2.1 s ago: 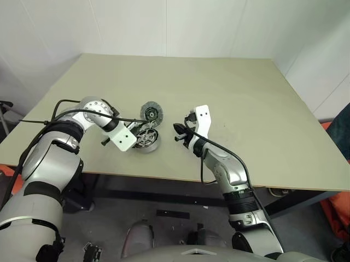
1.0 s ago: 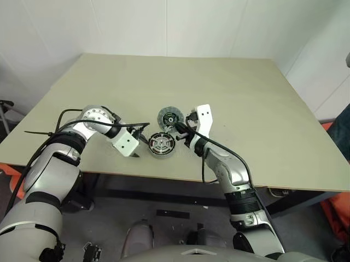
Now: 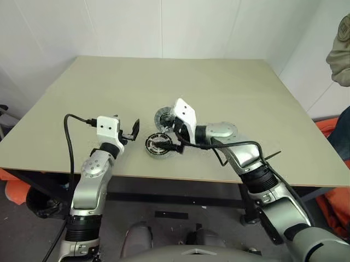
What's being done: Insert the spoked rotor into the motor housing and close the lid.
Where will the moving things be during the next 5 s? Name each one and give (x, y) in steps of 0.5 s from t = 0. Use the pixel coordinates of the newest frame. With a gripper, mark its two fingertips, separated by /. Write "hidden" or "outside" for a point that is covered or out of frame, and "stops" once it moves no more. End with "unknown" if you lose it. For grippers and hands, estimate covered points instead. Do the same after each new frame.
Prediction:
round silver motor housing: (159, 146) (159, 146) (159, 146) (158, 146) (157, 146) (159, 142) (174, 132) (178, 137) (165, 139) (165, 129) (163, 125)
round gray motor lid: (167, 120) (167, 120) (167, 120) (167, 120) (165, 118) (171, 118) (183, 118) hidden hidden hidden hidden
spoked rotor: (159, 144) (159, 144) (159, 144) (158, 144) (157, 144) (156, 141) hidden hidden (161, 134) (165, 125) (162, 123)
left gripper: (139, 118)/(116, 115) (133, 122)/(109, 123) (131, 124)/(108, 127) (130, 127)/(107, 129) (131, 127)/(107, 129) (131, 127)/(108, 130) (134, 129)/(111, 130) (137, 128)/(113, 130) (137, 129)/(114, 131) stops
right gripper: (153, 144)/(170, 123) (173, 169)/(169, 142) (172, 161)/(167, 136) (174, 155)/(168, 130) (177, 152)/(170, 127) (174, 148)/(169, 128) (177, 143)/(174, 123) (178, 146)/(176, 129) (164, 146)/(159, 130) (159, 134)/(156, 123) (156, 123)/(158, 119)

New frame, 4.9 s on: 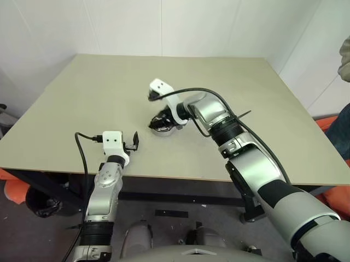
round gray motor lid: hidden (184, 117) (183, 118) (183, 115) (172, 114) (164, 119) stops
right gripper: (149, 127)/(151, 123) (184, 108)/(186, 106) (186, 118)/(186, 114) (180, 119)/(181, 116) (173, 116)/(175, 113) (163, 122)/(164, 118) (162, 123)/(164, 117) (152, 123)/(159, 113) stops

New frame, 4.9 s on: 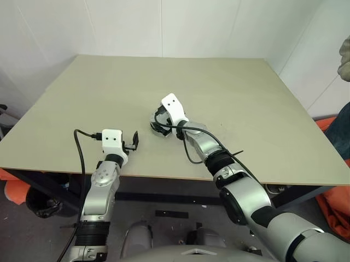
left gripper: (137, 130)/(113, 131) (137, 130)/(113, 131) (137, 130)/(113, 131) (137, 130)/(113, 131) (137, 130)/(113, 131) (137, 130)/(113, 131) (137, 129)/(115, 129) (140, 119)/(125, 118) (142, 110)/(135, 106) (150, 114)/(148, 113) (155, 117)/(153, 116)

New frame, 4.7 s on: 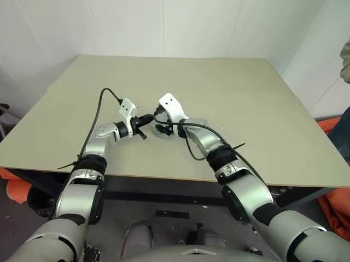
left gripper: (154, 116)/(153, 115) (155, 118)/(154, 117) (156, 119)/(155, 118) (157, 119)/(155, 118) (159, 119)/(157, 118) stops
right gripper: (155, 126)/(158, 117) (155, 126)/(158, 117) (155, 126)/(158, 117) (155, 126)/(158, 117) (156, 127)/(160, 115) (161, 130)/(164, 113) (175, 130)/(170, 115) (188, 130)/(177, 117) (185, 134)/(175, 119) (179, 134)/(170, 118) (174, 134)/(165, 117)

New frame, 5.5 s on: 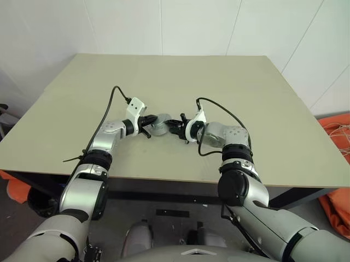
round silver motor housing: (159, 126) (160, 126) (159, 126) (158, 125) (158, 117) (159, 108) (155, 106) (149, 111) (147, 115) (151, 116) (150, 115)
round gray motor lid: (160, 122) (160, 122) (159, 122) (158, 122) (158, 114) (158, 104) (155, 102) (149, 107) (147, 112) (151, 112) (150, 112)
left gripper: (158, 117)/(156, 116) (160, 116)/(157, 116) (164, 113)/(162, 113) (156, 101)/(154, 101) (139, 124)/(138, 126) (136, 116)/(136, 119) (140, 107)/(140, 115) (143, 105)/(145, 122) (144, 106)/(146, 123) (141, 110)/(144, 123) (141, 111)/(145, 124)
right gripper: (168, 130)/(164, 122) (168, 131)/(164, 123) (168, 131)/(163, 123) (167, 130)/(162, 122) (167, 123)/(163, 115) (169, 115)/(164, 106) (166, 113)/(161, 104) (161, 118)/(156, 109) (159, 123)/(154, 113) stops

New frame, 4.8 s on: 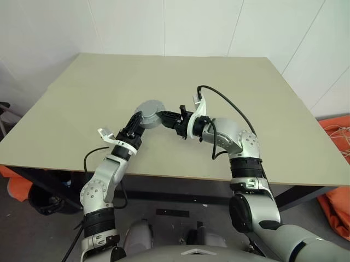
round silver motor housing: (150, 115) (151, 116) (152, 117) (154, 118) (155, 118) (154, 117) (145, 118) (130, 123) (114, 129) (97, 134) (95, 136)
round gray motor lid: (150, 111) (151, 112) (152, 113) (154, 114) (155, 115) (153, 113) (145, 115) (130, 120) (113, 126) (96, 131) (94, 134)
left gripper: (141, 111)/(144, 123) (142, 111)/(145, 124) (143, 112)/(145, 125) (144, 113)/(147, 126) (145, 113)/(148, 126) (144, 112)/(146, 125) (136, 113)/(138, 126) (121, 118)/(124, 131) (104, 125)/(107, 136) (88, 131)/(91, 142) (85, 130)/(89, 145)
right gripper: (161, 123)/(156, 113) (162, 124)/(157, 113) (163, 125)/(158, 113) (165, 127)/(157, 112) (165, 128)/(156, 112) (166, 128)/(158, 113) (168, 126)/(161, 112) (169, 125)/(162, 111) (169, 126)/(162, 113) stops

